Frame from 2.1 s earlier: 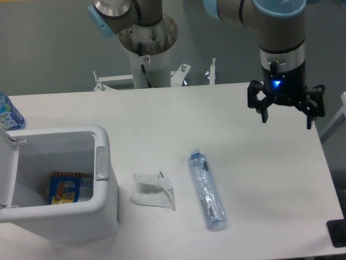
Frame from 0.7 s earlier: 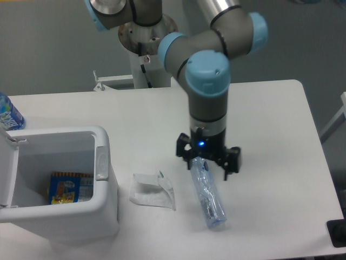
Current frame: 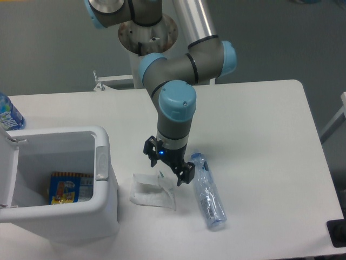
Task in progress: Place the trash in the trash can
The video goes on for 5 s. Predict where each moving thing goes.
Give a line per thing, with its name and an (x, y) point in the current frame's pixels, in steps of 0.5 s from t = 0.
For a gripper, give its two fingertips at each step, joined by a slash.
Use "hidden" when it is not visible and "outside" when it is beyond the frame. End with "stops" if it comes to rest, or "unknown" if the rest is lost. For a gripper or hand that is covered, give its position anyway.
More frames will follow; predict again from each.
white plastic wrapper: (153, 191) (153, 191) (152, 192) (161, 192) (175, 190) (196, 191) (179, 187) (135, 175) (81, 180) (72, 189) (74, 191)
gripper: (179, 182)/(154, 165) (165, 192)/(148, 170) (153, 195)/(138, 172) (148, 188)/(144, 182) (153, 194)/(150, 192) (180, 194)/(177, 193) (187, 200)/(182, 200) (129, 172)/(123, 171) (57, 177)/(31, 167) (66, 173)/(19, 155) (187, 169)/(139, 167)

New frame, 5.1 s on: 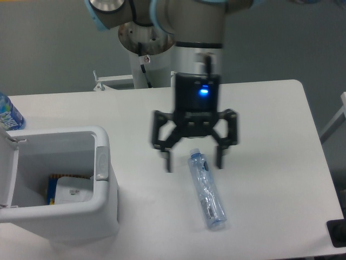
gripper: (215, 166)/(169, 169) (265, 165)/(224, 173) (255, 173)/(220, 178) (245, 185)/(214, 190) (235, 207)/(204, 210) (226, 214)/(196, 217) (229, 213)/(199, 216) (227, 215)/(202, 218) (226, 215)/(205, 217) (226, 215)/(206, 217) (228, 215)/(209, 217)

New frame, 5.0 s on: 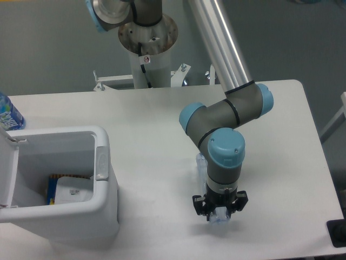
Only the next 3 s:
clear plastic bottle: (212, 187) (212, 190) (211, 192) (138, 188) (53, 183) (62, 179) (73, 187)
gripper: (228, 215)/(209, 217) (244, 222)/(221, 225) (246, 218)/(215, 222) (150, 208)/(110, 204) (56, 211)/(19, 202) (50, 207)/outside (72, 189)/(13, 176)

